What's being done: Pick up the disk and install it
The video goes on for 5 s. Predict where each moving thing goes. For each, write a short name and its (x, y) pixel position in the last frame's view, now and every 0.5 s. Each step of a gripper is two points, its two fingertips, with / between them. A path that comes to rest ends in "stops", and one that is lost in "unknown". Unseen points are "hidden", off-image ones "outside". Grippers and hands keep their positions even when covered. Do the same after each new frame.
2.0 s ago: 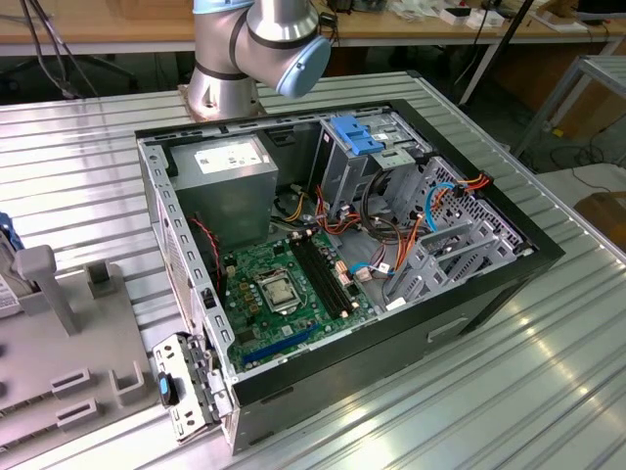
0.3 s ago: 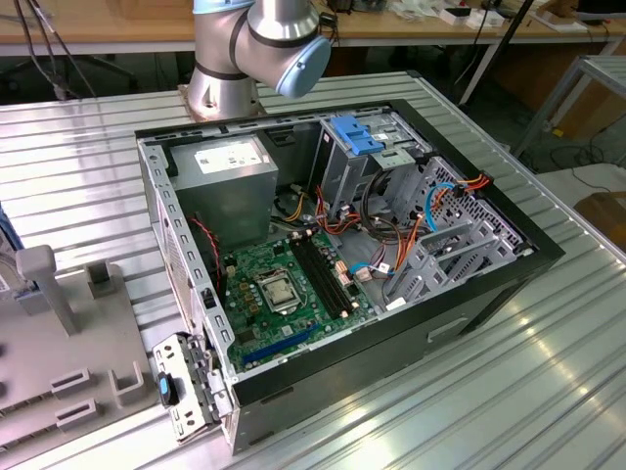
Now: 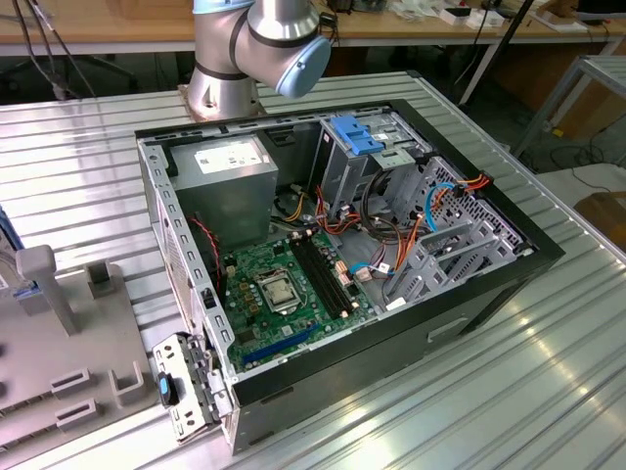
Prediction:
hard disk in blue caddy: (3, 249) (2, 245) (2, 244) (2, 240) (2, 236) (2, 232) (1, 226) (1, 221) (0, 215) hidden hidden

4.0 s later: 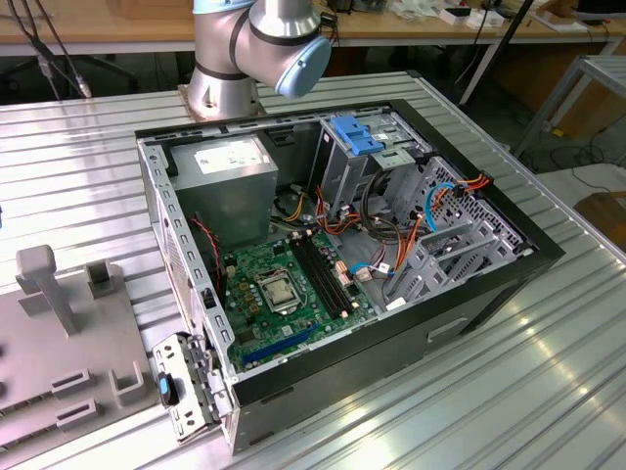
hard disk in blue caddy: (0, 215) hidden hidden hidden hidden hidden hidden (6, 82) (10, 78) (16, 75) (23, 74)

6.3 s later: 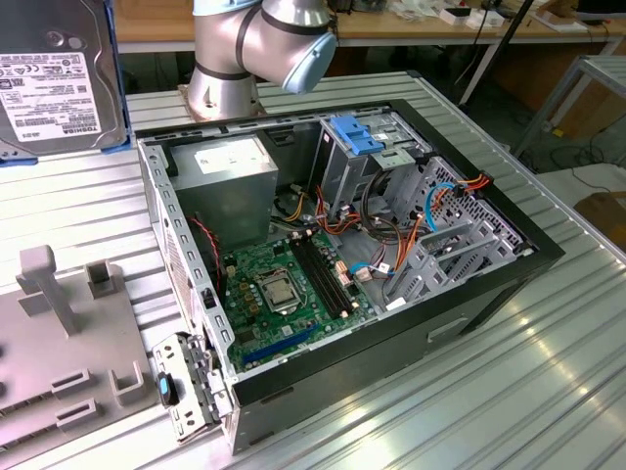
hard disk in blue caddy: (51, 70) (67, 70) (81, 69) (91, 69) (101, 69) (112, 68) (123, 68) (135, 67) (147, 66) (159, 66) (172, 65)
gripper: outside outside outside/(13, 15) outside/(29, 15) outside/(45, 15) outside/(59, 15) outside/(77, 14) outside/(91, 14) outside/(106, 14) outside/(121, 14) outside/(135, 14)

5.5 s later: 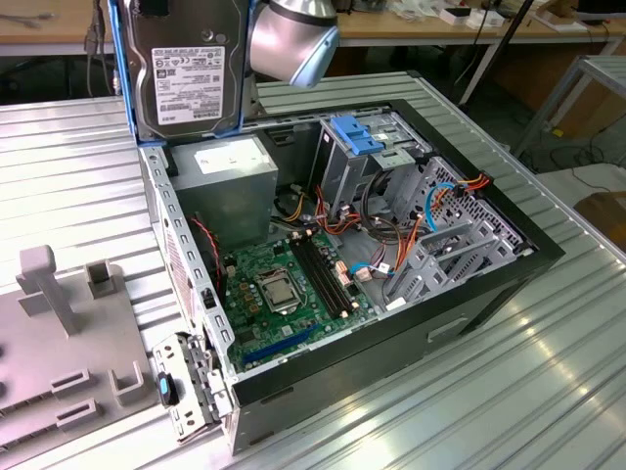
hard disk in blue caddy: (184, 65) (195, 63) (206, 63) (214, 63) (220, 64) (223, 65) (226, 67) (229, 68) (231, 69) (233, 69) (239, 69)
gripper: outside/(151, 14) outside/(164, 14) outside/(176, 14) outside/(191, 14) (185, 2)/(195, 18) (188, 6)/(198, 22) (191, 7)/(201, 23) (193, 8)/(203, 24) (195, 9)/(206, 25) (198, 9)/(208, 25) (207, 9)/(217, 25)

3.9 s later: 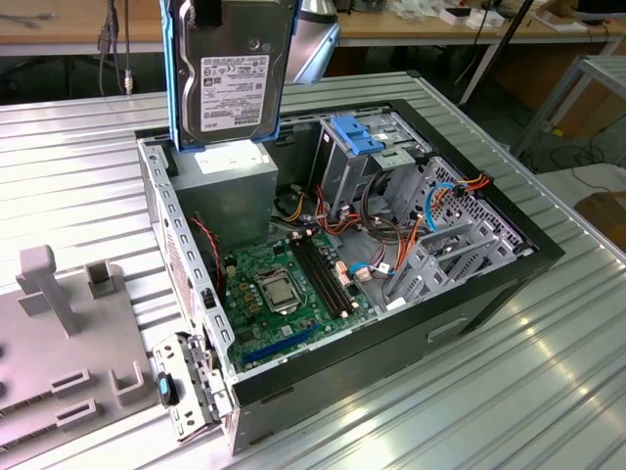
hard disk in blue caddy: (231, 69) (233, 69) (238, 69) (244, 69) (249, 69) (254, 70) (258, 70) (264, 70) (269, 70) (277, 71) (284, 74)
gripper: (195, 9)/(205, 25) (197, 9)/(207, 25) (205, 9)/(216, 25) (210, 9)/(220, 25) (215, 10)/(226, 26) (221, 12)/(232, 28) (226, 13)/(237, 29) (232, 13)/(243, 29) (238, 13)/(250, 29) (245, 14)/(257, 30) (253, 18)/(265, 34)

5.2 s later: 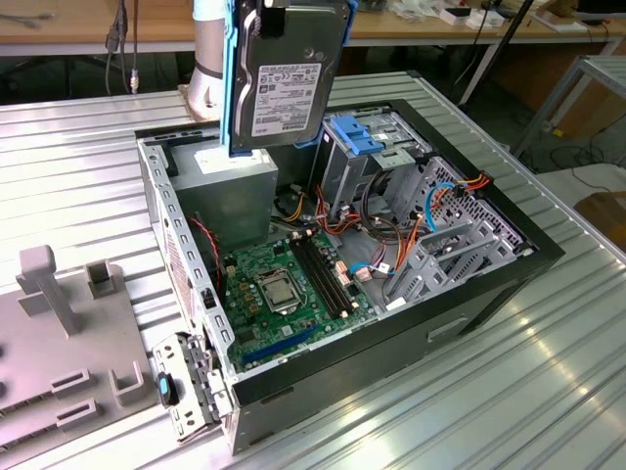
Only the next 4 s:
hard disk in blue caddy: (287, 74) (293, 76) (298, 78) (303, 79) (309, 81) (320, 86) (332, 92) (341, 95) (350, 98)
gripper: (256, 19)/(268, 35) (263, 21)/(276, 37) (269, 22)/(282, 38) (274, 23)/(287, 39) (280, 26)/(294, 42) (290, 32)/(304, 49) (305, 38)/(320, 55) (320, 41)/(335, 58) (328, 45)/(344, 63)

